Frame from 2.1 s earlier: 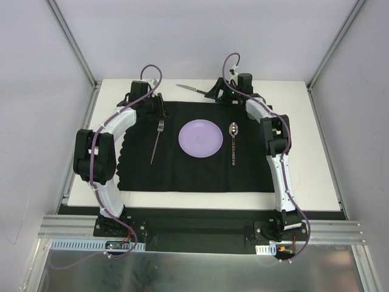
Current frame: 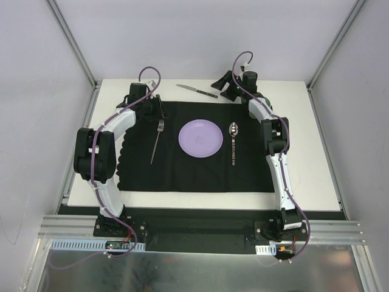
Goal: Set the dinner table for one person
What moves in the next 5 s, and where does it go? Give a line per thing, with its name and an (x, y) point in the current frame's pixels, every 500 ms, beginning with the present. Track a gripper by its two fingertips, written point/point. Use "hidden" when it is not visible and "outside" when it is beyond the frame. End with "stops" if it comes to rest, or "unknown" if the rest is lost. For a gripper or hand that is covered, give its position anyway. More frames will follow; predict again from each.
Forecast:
robot's right gripper: (212, 86)/(221, 93) (211, 87)/(219, 95) (209, 88)/(217, 95) (209, 89)/(216, 96) (208, 90)/(214, 97) (208, 91)/(215, 98) (206, 92)/(214, 99) (204, 95)/(211, 101) (199, 100)/(205, 105) (194, 105)/(199, 110) (192, 107)/(197, 112)

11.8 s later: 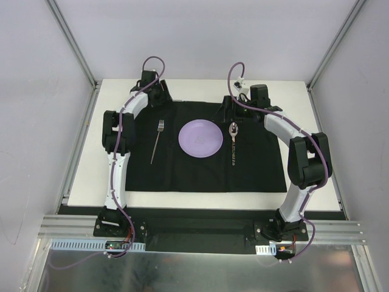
robot's left gripper: (163, 103)/(172, 100) (163, 107)/(172, 103) (163, 113)/(171, 110) (166, 107)/(175, 103) (178, 99)/(185, 95) (186, 98)/(191, 93) (196, 103)/(200, 98) (196, 100)/(201, 96) (196, 99)/(200, 94) (191, 99)/(196, 94) (181, 101)/(187, 97)

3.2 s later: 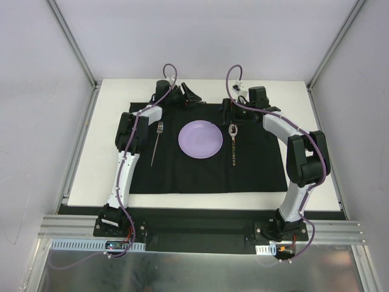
robot's left gripper: (196, 103)/(201, 98) (197, 100)/(201, 95) (195, 99)/(199, 94) (185, 100)/(192, 95) (175, 102)/(183, 98) (170, 102)/(178, 99) (186, 98)/(196, 99) (187, 96)/(197, 100) (179, 101)/(189, 107) (178, 97)/(188, 104) (178, 97)/(187, 105)

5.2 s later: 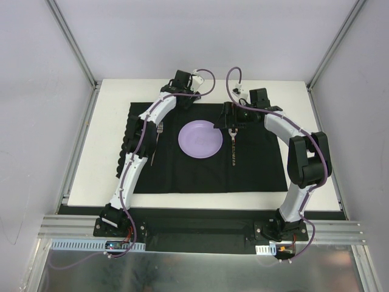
dark-handled knife: (181, 104) (180, 103) (178, 102) (177, 101) (177, 101) (177, 101) hidden (176, 100) (173, 99) (171, 99) hidden
robot's left gripper: (178, 96)/(187, 104) (177, 95)/(185, 103) (174, 95)/(183, 102) (180, 96)/(189, 102) (179, 93)/(189, 98) (177, 93)/(186, 100) (178, 95)/(183, 100) (180, 98)/(182, 101) (178, 101)/(178, 102) (177, 98)/(177, 98) (177, 91)/(180, 93)

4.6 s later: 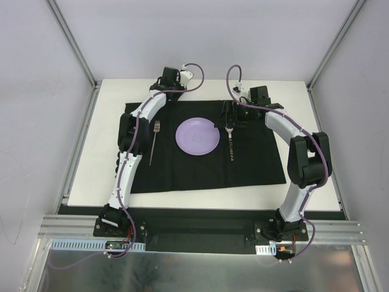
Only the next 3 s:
purple plate: (198, 136) (198, 136) (198, 136) (196, 136) (195, 136) (193, 134) (191, 132)
silver spoon: (230, 139) (230, 139) (230, 139) (229, 138) (227, 137) (225, 134) (223, 132)
green cup: hidden hidden hidden hidden (250, 98) (246, 95) (243, 92)
robot's left gripper: (177, 96)/(178, 97) (176, 91)/(181, 94) (172, 92)/(180, 98) (168, 96)/(175, 102) (163, 96)/(170, 102) (156, 96)/(163, 101) (158, 95)/(169, 101)

